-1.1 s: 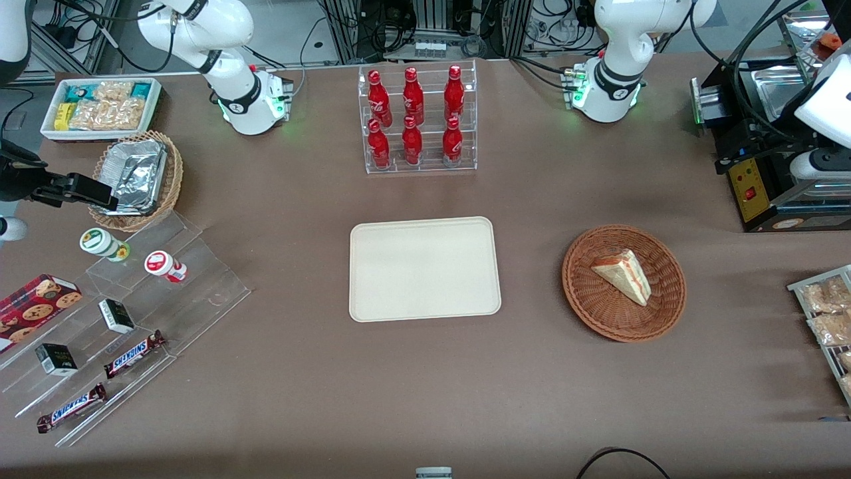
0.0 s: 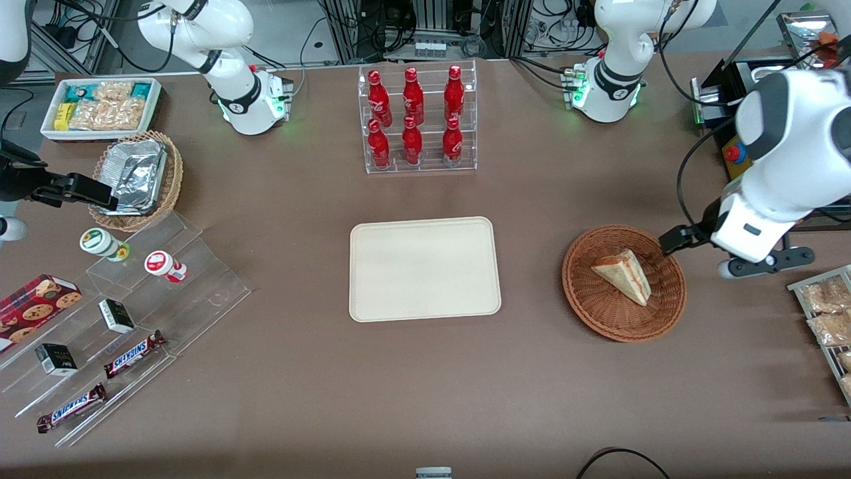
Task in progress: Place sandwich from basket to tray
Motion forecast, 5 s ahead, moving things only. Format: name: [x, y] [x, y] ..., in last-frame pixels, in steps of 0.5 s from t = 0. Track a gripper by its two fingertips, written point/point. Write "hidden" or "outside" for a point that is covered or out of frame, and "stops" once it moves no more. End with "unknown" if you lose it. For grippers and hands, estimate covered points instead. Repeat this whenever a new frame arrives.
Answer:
wrapped triangular sandwich: [624, 275] [624, 275] [624, 276] [625, 278] [626, 279] [590, 274] [555, 269] [501, 262] [448, 256] [424, 253] [421, 253]
gripper: [666, 251]/[711, 243] [640, 268]/[674, 251] [623, 268]/[651, 249] [614, 272]/[639, 252] [618, 271]/[629, 262] [623, 263]/[630, 259] [573, 250]/[580, 248] [491, 240]/[498, 239] [439, 238]/[446, 238] [420, 238]/[427, 238] [419, 238]/[425, 238]

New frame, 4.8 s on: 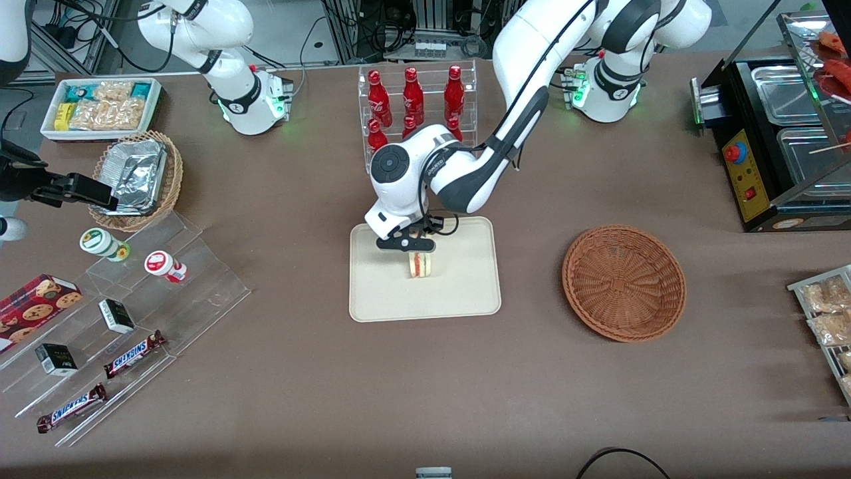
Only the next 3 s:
gripper: [418, 236]/[424, 236] [420, 240]/[426, 240] [420, 242]/[426, 242] [408, 244]/[430, 244] [428, 237]/[470, 230] [513, 196]/[562, 189] [614, 172]/[669, 170]

